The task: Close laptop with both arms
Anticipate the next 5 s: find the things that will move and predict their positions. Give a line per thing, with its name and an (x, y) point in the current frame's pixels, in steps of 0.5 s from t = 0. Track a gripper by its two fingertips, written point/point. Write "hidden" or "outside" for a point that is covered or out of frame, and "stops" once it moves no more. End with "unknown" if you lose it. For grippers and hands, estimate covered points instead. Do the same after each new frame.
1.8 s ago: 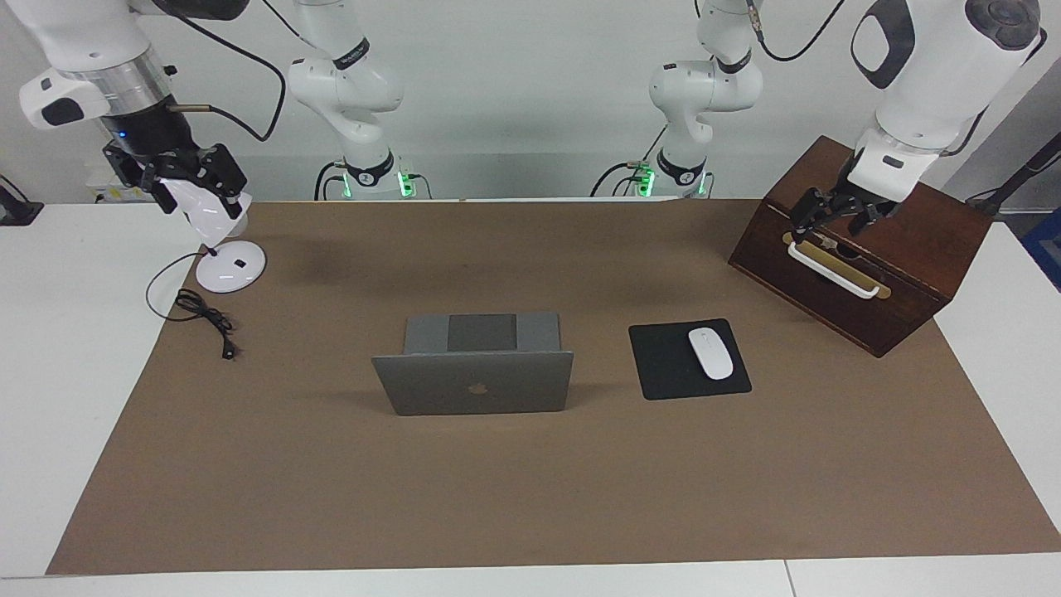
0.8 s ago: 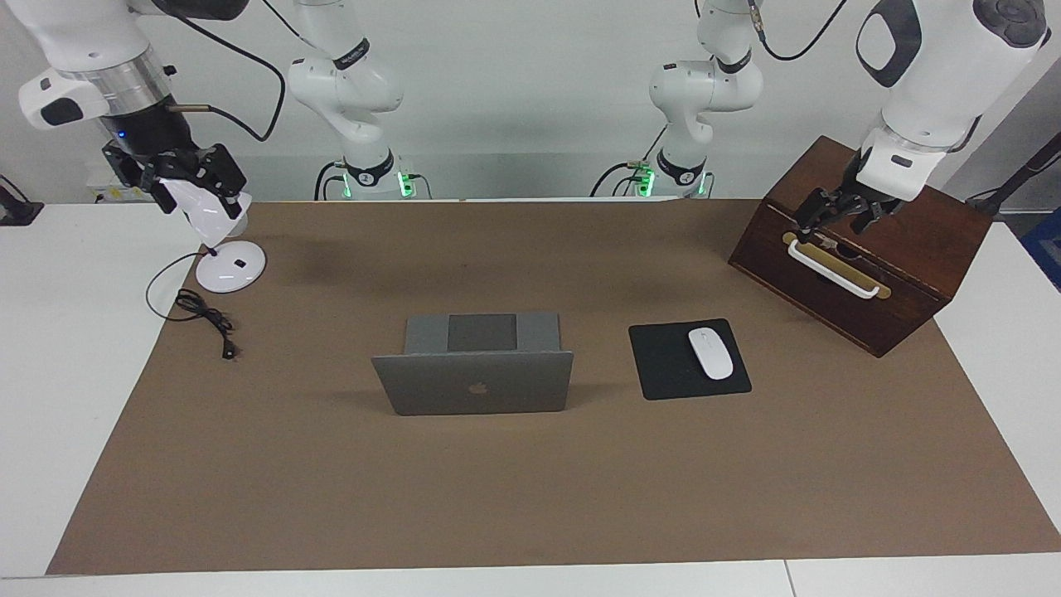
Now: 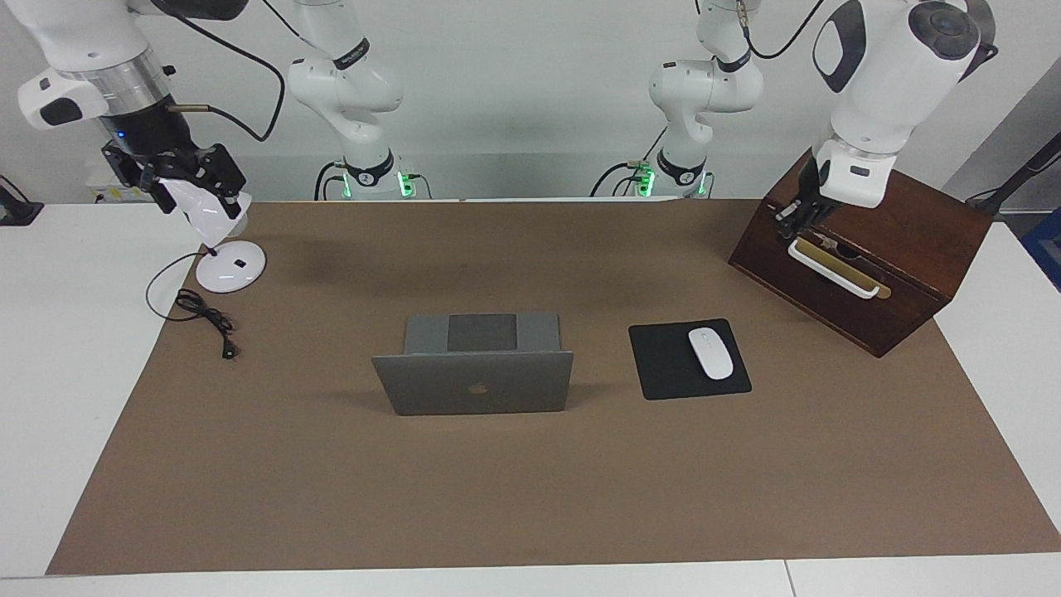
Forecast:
robot's left gripper: (787, 242)/(787, 242) (722, 254)/(722, 253) (671, 271)/(671, 271) (635, 286)/(635, 285) (600, 310)/(600, 310) (579, 319)/(579, 319) (578, 326)/(578, 326) (555, 326)/(555, 326) stops
robot's right gripper: (172, 210)/(233, 215) (167, 211)/(228, 216) (152, 231)/(213, 234) (149, 289)/(187, 289) (154, 338)/(168, 338) (182, 361)/(182, 361) (255, 378)/(256, 378) (308, 406)/(309, 406) (358, 431)/(358, 431) (396, 422)/(396, 422) (433, 394)/(434, 394)

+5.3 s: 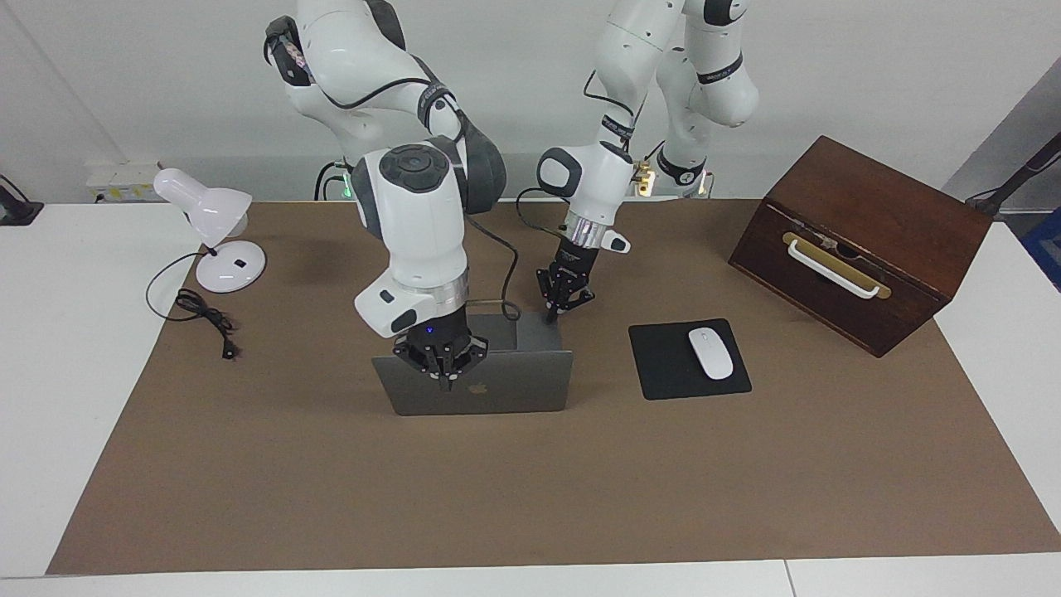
robot's right gripper: (445, 386)/(446, 387) (449, 381)/(450, 381) (462, 367)/(463, 367) (469, 353)/(470, 353) (479, 339)/(480, 339) (478, 330)/(478, 330) (472, 323)/(473, 323) stops

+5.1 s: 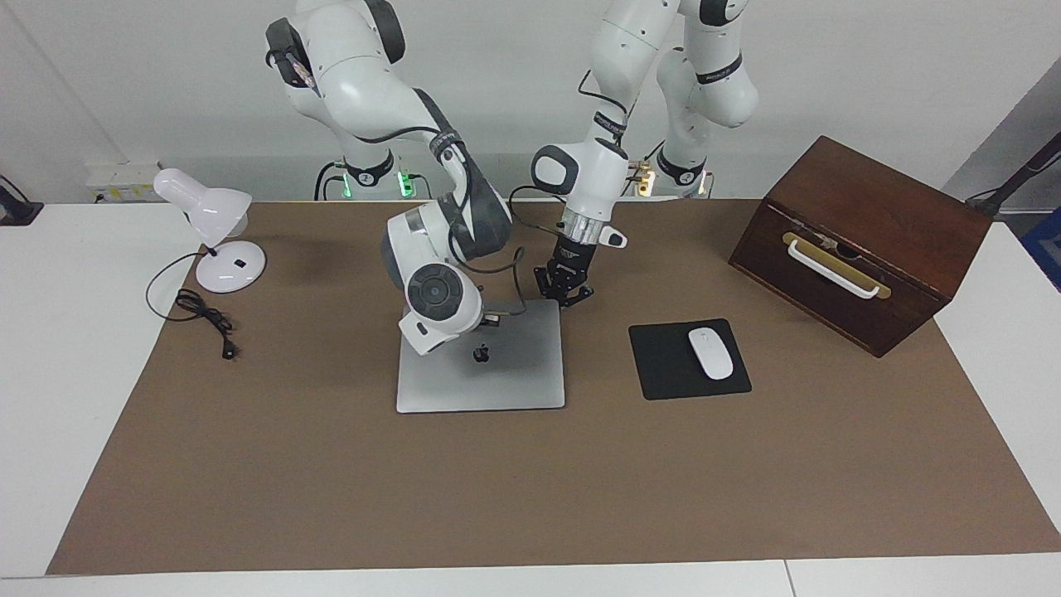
robot's left gripper: (550, 320)/(550, 320) (550, 320)/(550, 320) (550, 318)/(550, 318) (552, 312)/(551, 311) (554, 304)/(554, 304) (561, 301)/(560, 301) (582, 295)/(582, 295) (639, 318)/(639, 318) (666, 334)/(666, 334) (685, 342)/(685, 342) (718, 355)/(717, 355)
robot's right gripper: (469, 320)/(470, 321) (468, 318)/(469, 319) (451, 319)/(451, 319) (384, 311)/(384, 311) (302, 296)/(302, 296) (224, 231)/(234, 231) (200, 204)/(263, 202) (195, 223)/(257, 224) (188, 221)/(251, 223) (202, 222)/(265, 222) (200, 222)/(263, 222)

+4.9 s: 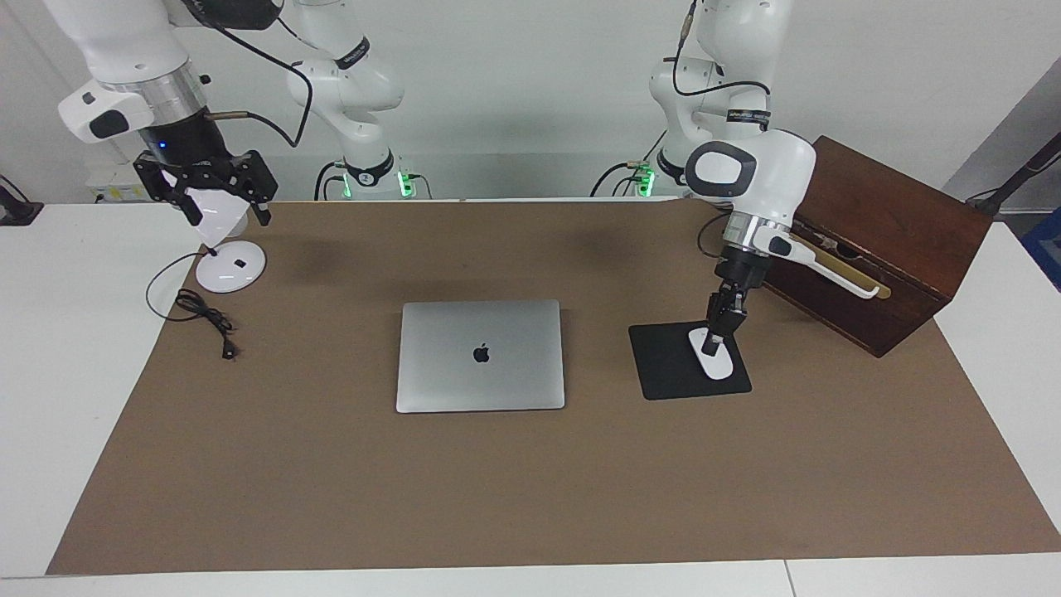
robot's left gripper: (709, 354)/(709, 353) (775, 354)/(775, 354) (806, 314)/(806, 314) (794, 268)/(809, 257) (769, 265)/(804, 243) (761, 260)/(805, 249) (748, 257)/(795, 250) (747, 241)/(795, 236) (764, 223)/(813, 218) (769, 226)/(820, 222) (782, 229)/(835, 227)

